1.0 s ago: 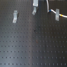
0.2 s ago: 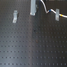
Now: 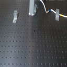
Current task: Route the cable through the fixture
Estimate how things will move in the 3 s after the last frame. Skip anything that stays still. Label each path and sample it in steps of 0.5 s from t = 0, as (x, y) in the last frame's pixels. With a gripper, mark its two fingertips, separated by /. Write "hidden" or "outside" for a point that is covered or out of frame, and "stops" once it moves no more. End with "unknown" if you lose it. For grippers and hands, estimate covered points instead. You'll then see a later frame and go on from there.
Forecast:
white cable with colored bands: (50, 10) (49, 11) (49, 11) (49, 11) (49, 12) (49, 11) (49, 11)
robot gripper: outside (34, 1)/(35, 1) (32, 3)/(33, 2) (32, 4)/(33, 3) (31, 5)/(32, 4) (31, 6)/(32, 5) (31, 7)/(32, 6)

